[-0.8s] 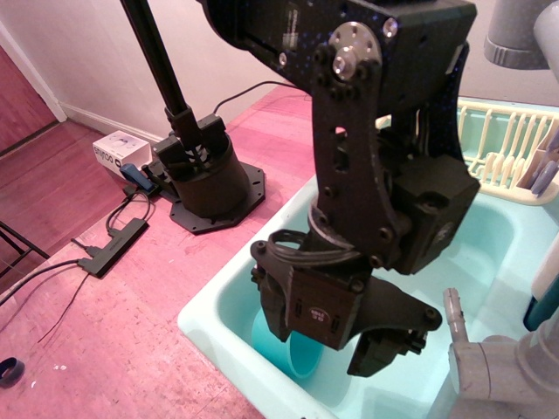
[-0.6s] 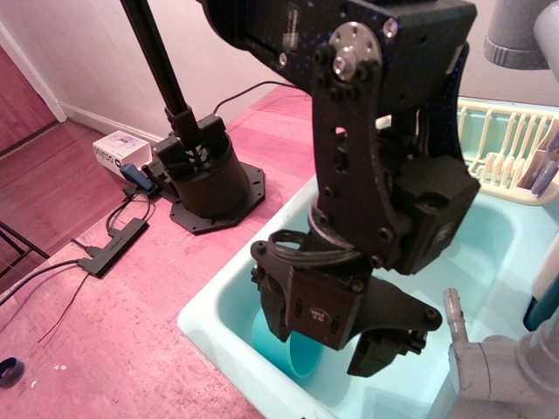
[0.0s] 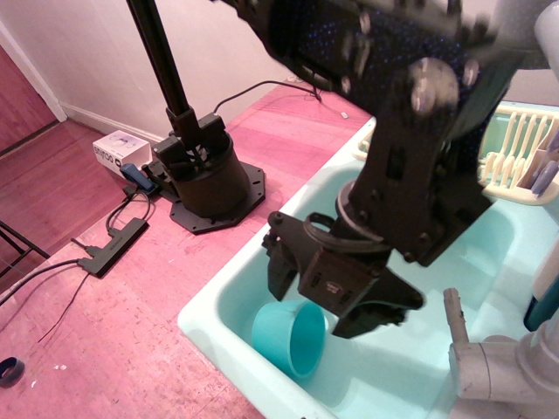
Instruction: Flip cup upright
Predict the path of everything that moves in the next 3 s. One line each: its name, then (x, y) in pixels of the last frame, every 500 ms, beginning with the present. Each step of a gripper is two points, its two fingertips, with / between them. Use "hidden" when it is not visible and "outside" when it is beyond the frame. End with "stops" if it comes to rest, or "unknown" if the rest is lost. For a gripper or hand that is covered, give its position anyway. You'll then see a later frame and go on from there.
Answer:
teal plastic cup: (289, 339) (291, 341) (303, 351) (314, 361) (308, 352) (307, 345) (338, 366)
black robot gripper: (278, 299)/(338, 334) (266, 293)/(319, 325) (267, 319)/(306, 342) (269, 344)/(293, 358) (262, 348)/(285, 358) (260, 350)/(287, 363) (272, 335)/(322, 370)

